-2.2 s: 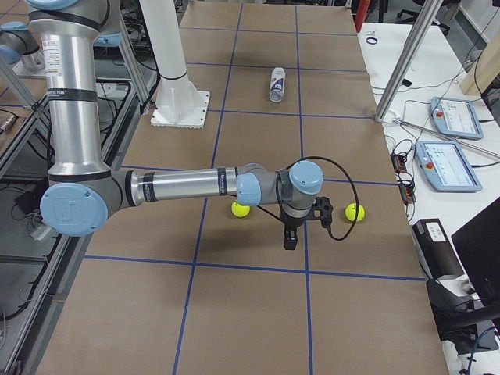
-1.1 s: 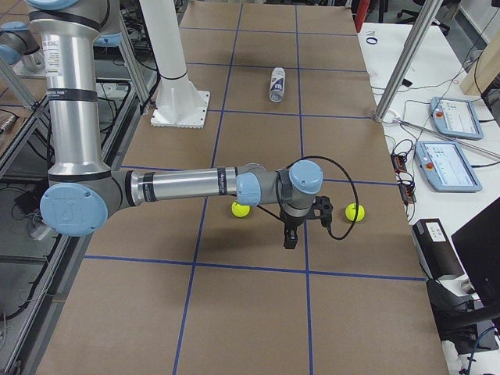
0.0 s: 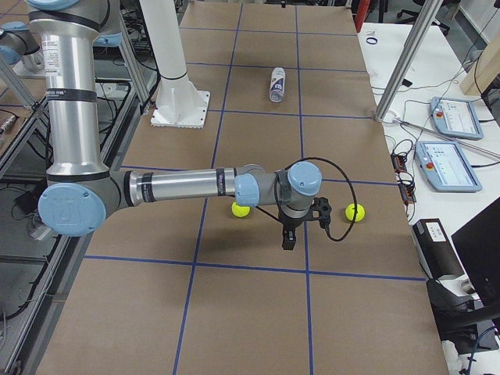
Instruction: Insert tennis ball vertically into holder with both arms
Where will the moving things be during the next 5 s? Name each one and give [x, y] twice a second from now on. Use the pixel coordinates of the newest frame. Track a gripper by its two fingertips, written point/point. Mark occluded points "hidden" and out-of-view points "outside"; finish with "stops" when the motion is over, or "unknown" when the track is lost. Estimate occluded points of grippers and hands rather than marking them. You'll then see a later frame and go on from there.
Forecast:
robot's left gripper: [287, 5]/[282, 10] [293, 15]/[285, 19] [295, 20]/[286, 23] [294, 27]/[284, 30] [295, 41]/[284, 46] [291, 60]/[277, 65] [293, 68]/[277, 72] [292, 70]/[275, 74] [290, 73]/[273, 76] [286, 77]/[269, 79] [285, 81]/[268, 83]

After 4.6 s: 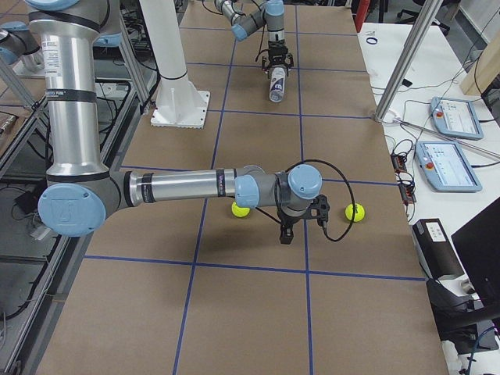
robot's left gripper: [286, 77]/[269, 80] [285, 81]/[268, 83] [284, 88]/[267, 89] [285, 90]/[269, 91] [284, 91]/[268, 92] [284, 92]/[268, 94] [285, 95]/[269, 97] [285, 96]/[269, 97] [284, 94]/[271, 96] [292, 83]/[277, 88] [296, 73]/[281, 80]

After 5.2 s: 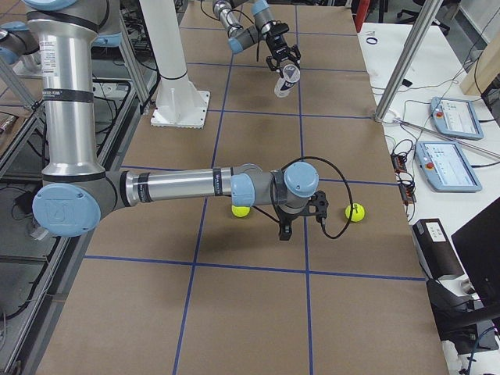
clear tennis ball can: [287, 81] [288, 84] [284, 87] [280, 88] [277, 90] [275, 91] stops
robot's left gripper: [298, 71]/[284, 78] [299, 66]/[284, 72] [295, 69]/[280, 73] [290, 69]/[276, 73] [284, 72]/[270, 76] [284, 73]/[270, 77] [282, 74]/[268, 78] stops
robot's right gripper: [282, 208]/[282, 234] [283, 204]/[284, 229] [285, 199]/[288, 224] [285, 192]/[290, 216] [285, 189]/[290, 213] [285, 189]/[290, 213] [284, 189]/[290, 212] [283, 188]/[289, 212] [283, 188]/[289, 212] [282, 189]/[288, 212] [272, 186]/[276, 209]

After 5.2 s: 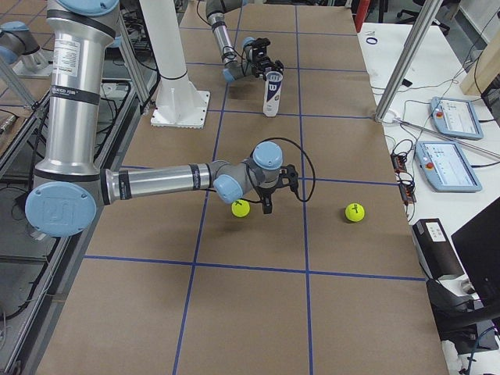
yellow tennis ball: [241, 208] [241, 208] [241, 208] [241, 208] [240, 209] [250, 175] [261, 140] [271, 108] [273, 94] [275, 79] [276, 69]
robot's right gripper: [263, 188]/[267, 209] [249, 189]/[251, 210] [243, 194]/[243, 214] [241, 199]/[242, 218] [240, 203]/[241, 217] [243, 191]/[243, 205] [258, 154]/[257, 167] [272, 97]/[268, 110] [277, 70]/[273, 83] [280, 64]/[275, 76] [278, 65]/[274, 76]

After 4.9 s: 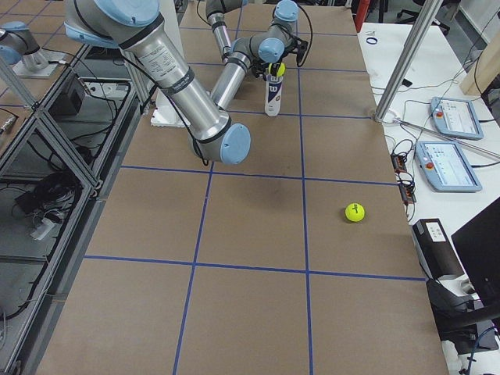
yellow tennis ball: [277, 69] [276, 70] [273, 95] hidden hidden hidden hidden hidden [273, 107] stops
yellow tennis ball: [355, 213] [355, 213] [355, 213] [355, 213] [355, 213] [355, 213] [355, 213] [355, 213] [355, 213] [356, 215] [355, 193]
robot's right gripper: [279, 64]/[274, 76] [278, 66]/[273, 77] [279, 64]/[273, 79] [279, 65]/[273, 80] [290, 83]/[284, 100] [306, 123]/[303, 141] [333, 178]/[334, 197] [351, 201]/[352, 219] [351, 201]/[351, 219] [349, 207]/[350, 223] [351, 195]/[351, 207]

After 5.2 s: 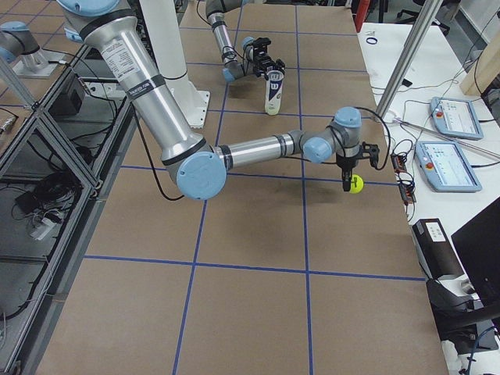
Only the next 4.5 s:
yellow tennis ball: [354, 184] [317, 125] [289, 89] [277, 73] [274, 68] [274, 74] [274, 80] [274, 90] [273, 98] [273, 98]
robot's left gripper: [283, 75]/[268, 79] [283, 75]/[268, 79] [283, 75]/[268, 79] [283, 75]/[268, 79] [283, 75]/[268, 79] [283, 75]/[268, 79] [283, 75]/[268, 79] [283, 75]/[268, 79] [283, 73]/[268, 78] [287, 59]/[270, 64]
robot's right gripper: [346, 177]/[345, 188] [306, 112]/[302, 122] [282, 81]/[277, 91] [270, 63]/[266, 73] [271, 63]/[267, 72] [274, 64]/[270, 74] [276, 61]/[269, 75] [276, 60]/[269, 75] [277, 61]/[270, 76] [288, 78]/[281, 94]

